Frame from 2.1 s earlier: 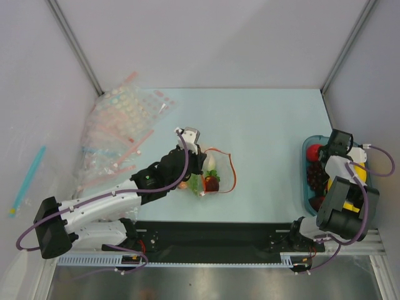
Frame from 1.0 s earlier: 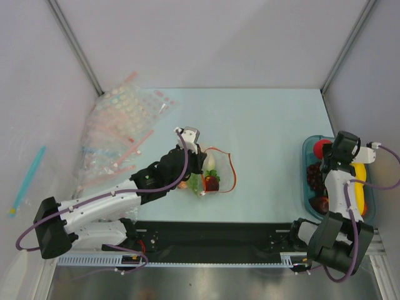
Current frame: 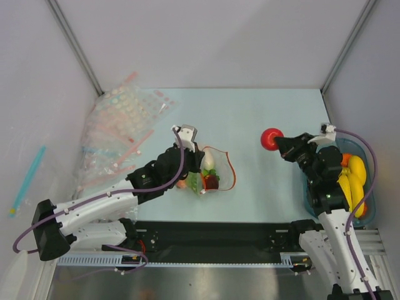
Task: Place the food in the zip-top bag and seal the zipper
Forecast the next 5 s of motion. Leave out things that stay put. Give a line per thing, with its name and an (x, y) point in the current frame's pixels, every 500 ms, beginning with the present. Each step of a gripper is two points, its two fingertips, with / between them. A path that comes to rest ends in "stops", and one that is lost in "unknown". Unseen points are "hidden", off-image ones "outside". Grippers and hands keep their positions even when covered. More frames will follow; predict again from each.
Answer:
red apple: (272, 139) (227, 156) (212, 166) (208, 168) (198, 162) (192, 159) (192, 160) (193, 162) (208, 163) (217, 160) (224, 157)
clear zip-top bag with orange zipper and food: (207, 171) (206, 171) (205, 172) (210, 173) (205, 167) (201, 164) (201, 164) (201, 166) (214, 167) (224, 164) (228, 159)
robot's left gripper: (203, 152)/(203, 152) (203, 152)/(203, 152) (205, 152)/(205, 152) (208, 155)/(208, 155) (190, 147)/(190, 147) (180, 146)/(180, 146) (186, 146)/(186, 146) (189, 147)/(189, 147) (210, 155)/(210, 155) (214, 158)/(228, 174) (225, 167)/(235, 190)
robot's right gripper: (277, 137)/(277, 137) (230, 155)/(230, 155) (214, 164)/(214, 164) (207, 166)/(216, 156) (214, 165)/(228, 153) (218, 163)/(230, 156) (227, 153)/(236, 151) (225, 158)/(226, 158) (231, 155)/(231, 155) (237, 153)/(237, 153) (252, 150)/(252, 150)

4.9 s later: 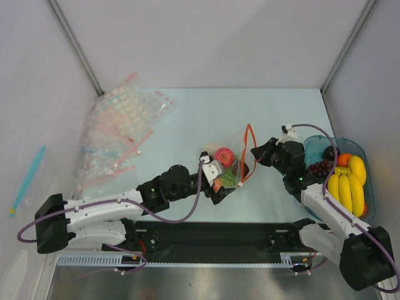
red apple: (224, 157) (225, 157) (225, 157) (223, 158) (216, 161) (212, 170) (215, 175) (217, 176) (219, 178) stops
clear zip-top bag with orange zipper and food: (228, 159) (228, 160) (227, 160) (227, 159) (224, 162) (221, 173) (224, 179) (227, 179) (226, 183) (225, 185) (225, 186)
robot's left gripper: (224, 166)/(235, 188) (231, 174)/(238, 193) (235, 179)/(238, 190) (239, 182)/(239, 182) (232, 173)/(232, 173) (224, 181)/(224, 181) (218, 203)/(218, 203) (218, 207)/(218, 207) (216, 205)/(216, 205) (201, 191)/(201, 191) (209, 192)/(213, 207)
robot's right gripper: (252, 150)/(252, 150) (251, 151)/(251, 151) (251, 151)/(251, 151) (251, 151)/(251, 151) (254, 145)/(261, 146) (249, 157)/(254, 151) (220, 205)/(220, 189) (216, 208)/(216, 196) (215, 202)/(215, 201) (218, 196)/(218, 196) (217, 196)/(217, 196)

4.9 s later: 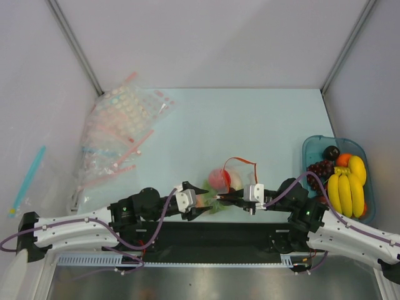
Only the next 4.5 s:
red apple: (219, 179) (219, 179) (216, 186) (213, 194) (210, 190) (202, 179) (202, 173) (211, 166) (214, 153) (214, 140)
clear zip-top bag with orange zipper and food: (225, 186) (226, 187) (221, 195) (213, 202) (203, 196) (193, 186) (195, 180) (203, 171) (210, 161) (210, 151)
robot's left gripper: (209, 192)/(213, 207) (214, 195)/(216, 208) (212, 199)/(212, 199) (205, 195)/(205, 195) (184, 176)/(184, 176) (163, 165)/(163, 165) (159, 164)/(159, 164) (171, 155)/(171, 155) (174, 145)/(187, 147) (163, 141)/(183, 145)
robot's right gripper: (217, 196)/(217, 196) (216, 199)/(216, 199) (215, 198)/(215, 198) (215, 194)/(215, 193) (218, 186)/(218, 186) (223, 178)/(223, 178) (235, 164)/(235, 164) (241, 157)/(241, 157) (248, 144)/(267, 145) (254, 138)/(275, 145)

